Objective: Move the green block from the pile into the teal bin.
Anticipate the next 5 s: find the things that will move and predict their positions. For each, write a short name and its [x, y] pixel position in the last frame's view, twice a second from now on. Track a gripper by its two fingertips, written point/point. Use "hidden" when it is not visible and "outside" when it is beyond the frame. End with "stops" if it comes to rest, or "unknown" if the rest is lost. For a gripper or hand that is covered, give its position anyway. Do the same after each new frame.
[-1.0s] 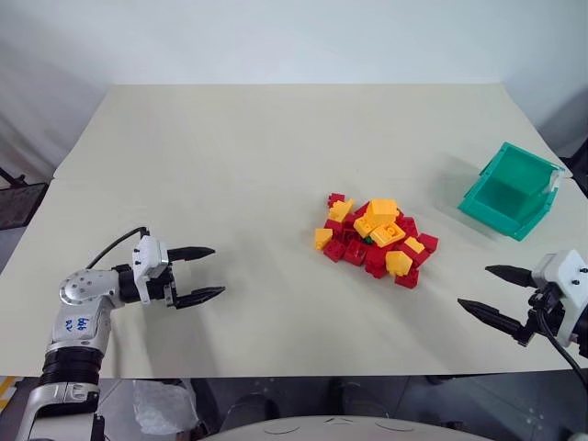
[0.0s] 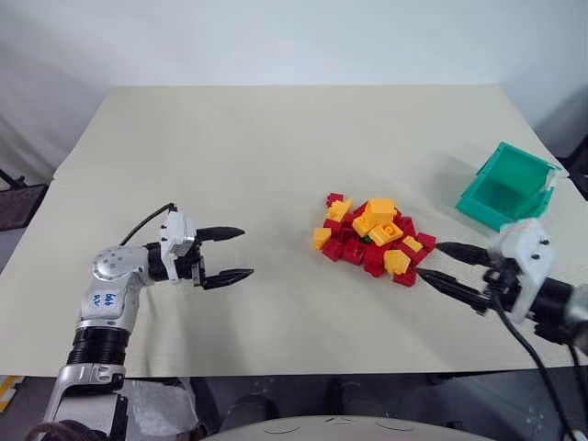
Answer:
green block: [368, 232] [368, 229] [368, 226] [369, 226] [371, 226] [371, 226] [370, 226] [368, 225] [367, 226] [419, 180] [447, 181]
yellow cube block: [380, 210] [381, 203] [383, 194] [365, 185] [346, 176] [335, 171] stops
yellow studded block: [367, 222] [376, 211] [390, 198] [397, 192] [404, 187] [409, 184] [407, 184] hidden [405, 182] stops
yellow rectangular block: [386, 233] hidden hidden hidden hidden [404, 226] stops
small red block: [394, 215] hidden hidden hidden hidden [405, 199] hidden hidden hidden [402, 198] [404, 198]
left gripper: [245, 232]/[254, 270] [260, 227]/[269, 269] [273, 226]/[282, 270] [272, 225]/[281, 268] [271, 223]/[280, 267] [271, 223]/[280, 266] [277, 225]/[286, 270] [279, 228]/[289, 273] [279, 228]/[290, 272] [304, 212]/[318, 257] [294, 206]/[309, 249]
right gripper: [435, 245]/[414, 269] [395, 228]/[388, 247] [369, 210]/[374, 231] [427, 220]/[420, 246] [484, 229]/[465, 261] [484, 221]/[460, 257] [386, 200]/[367, 229] [371, 204]/[360, 236] [368, 212]/[359, 236] [428, 172]/[410, 188] [435, 190]/[417, 213]

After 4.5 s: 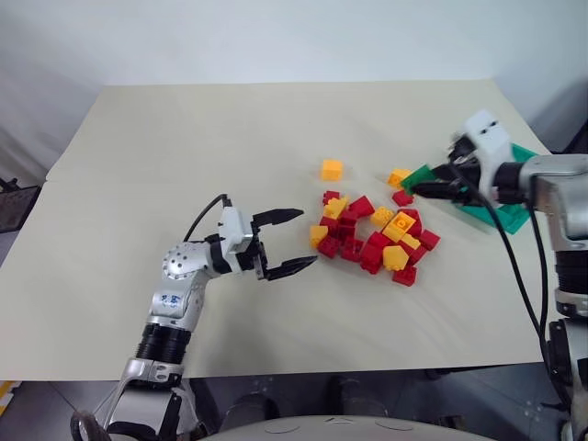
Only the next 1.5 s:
green block: [419, 180] [447, 181] [474, 183] [496, 184]
left gripper: [304, 212]/[318, 257] [294, 206]/[309, 249] [284, 199]/[300, 241] [255, 200]/[273, 240]
right gripper: [428, 172]/[410, 188] [435, 190]/[417, 213] [442, 208]/[425, 238] [447, 244]/[435, 282]

